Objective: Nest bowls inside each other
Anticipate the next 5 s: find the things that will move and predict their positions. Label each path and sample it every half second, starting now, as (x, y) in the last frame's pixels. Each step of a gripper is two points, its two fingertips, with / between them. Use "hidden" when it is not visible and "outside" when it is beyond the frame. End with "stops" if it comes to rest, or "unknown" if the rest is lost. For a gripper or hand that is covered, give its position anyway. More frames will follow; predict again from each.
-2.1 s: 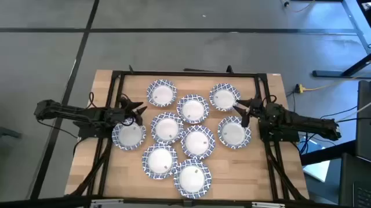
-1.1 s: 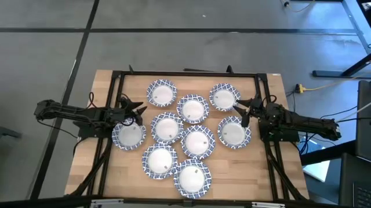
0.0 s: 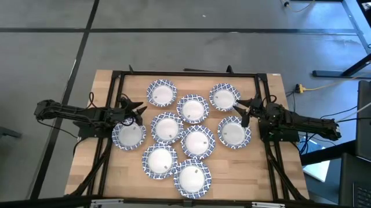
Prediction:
robot's right gripper: (233, 106)/(236, 101) (233, 106)/(236, 101) (234, 103)/(237, 97) (233, 101)/(235, 95) (226, 96)/(229, 89) (219, 98)/(223, 91) (219, 101)/(224, 91) (218, 102)/(224, 92) (215, 111)/(219, 101) (216, 112)/(220, 103) (219, 107)/(219, 105)

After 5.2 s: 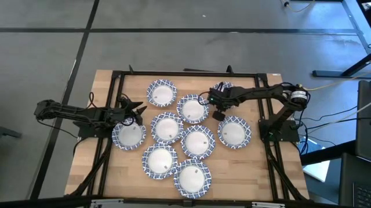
blue patterned paper bowl: (225, 95) (218, 91) (205, 99) (201, 111) (200, 122) (199, 134) (200, 135) stops
robot's right gripper: (219, 107)/(219, 107) (215, 100)/(215, 99) (203, 108)/(203, 108) (203, 137)/(203, 137) (201, 145)/(201, 145) (202, 148)/(202, 145) (200, 148)/(201, 141) (186, 127)/(188, 120) (185, 121)/(187, 116) (187, 123)/(189, 118) (188, 122)/(189, 119)

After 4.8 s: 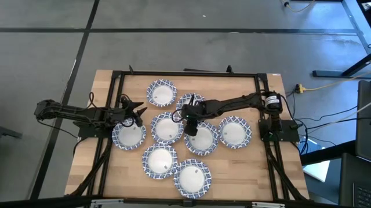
blue patterned paper bowl: (192, 107) (193, 107) (191, 104) (191, 106) (195, 119) (199, 133) (202, 136) stops
robot's right gripper: (188, 123)/(190, 118) (189, 121)/(189, 119) (189, 115)/(189, 114) (191, 114)/(191, 114) (195, 136)/(195, 136) (199, 144)/(199, 144) (199, 148)/(200, 146) (193, 142)/(196, 135) (187, 125)/(190, 118) (205, 128)/(209, 121) (227, 148)/(232, 142)

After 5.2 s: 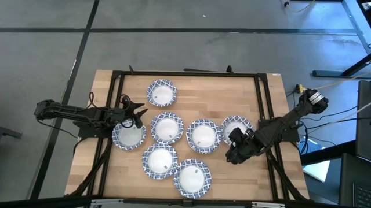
blue patterned paper bowl: (204, 136) (204, 136) (204, 136) (202, 137) (202, 137) (202, 137) (205, 136) (208, 133) (208, 130) stops
blue patterned paper bowl: (204, 136) (204, 136) (204, 136) (202, 136) (202, 136) (202, 136) (205, 135) (208, 132) (208, 129) stops
blue patterned paper bowl: (237, 132) (237, 132) (238, 132) (235, 132) (227, 124) (216, 122) (207, 128) stops
blue patterned paper bowl: (204, 137) (204, 137) (204, 137) (202, 138) (202, 138) (202, 138) (205, 136) (208, 133) (208, 130) stops
robot's right gripper: (231, 149)/(236, 144) (233, 149)/(238, 144) (234, 149)/(238, 145) (235, 147)/(235, 146) (234, 139)/(234, 139) (206, 133)/(206, 133) (207, 145)/(207, 145) (214, 139)/(214, 139) (206, 139)/(208, 137) (195, 146)/(198, 140) (196, 164)/(198, 157)

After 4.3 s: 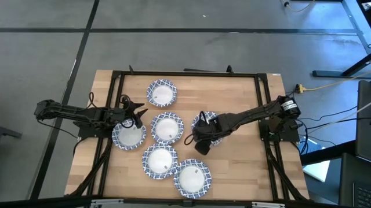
blue patterned paper bowl: (192, 179) (192, 179) (192, 179) (190, 180) (188, 178) (185, 170) (188, 148) (194, 135) (206, 127) stops
robot's right gripper: (203, 141)/(206, 136) (193, 156)/(195, 149) (198, 169)/(201, 162) (199, 169)/(201, 165) (199, 165)/(199, 165) (194, 158)/(194, 158) (196, 135)/(196, 135) (203, 123)/(203, 123) (219, 119)/(219, 119) (222, 121)/(222, 121) (221, 120)/(223, 118)

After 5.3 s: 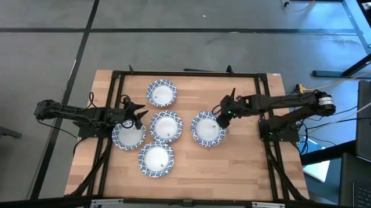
blue patterned paper bowl: (162, 93) (162, 93) (162, 93) (162, 93) (161, 93) (161, 92) (160, 92) (170, 93) (179, 94) (190, 98) (205, 110)
robot's left gripper: (146, 106)/(148, 111) (146, 106)/(149, 111) (148, 102)/(151, 107) (152, 98)/(155, 103) (157, 101)/(158, 107) (153, 101)/(154, 106) (154, 101)/(155, 105) (156, 103)/(156, 103) (169, 98)/(169, 98) (182, 109)/(182, 109) (198, 122)/(198, 122)
robot's right gripper: (221, 115)/(224, 112) (227, 98)/(230, 96) (222, 98)/(224, 95) (222, 97)/(224, 94) (221, 98)/(222, 96) (220, 99)/(222, 97) (220, 99)/(222, 96) (220, 99)/(222, 96) (221, 99)/(222, 96) (224, 95)/(227, 92) (225, 93)/(228, 91)

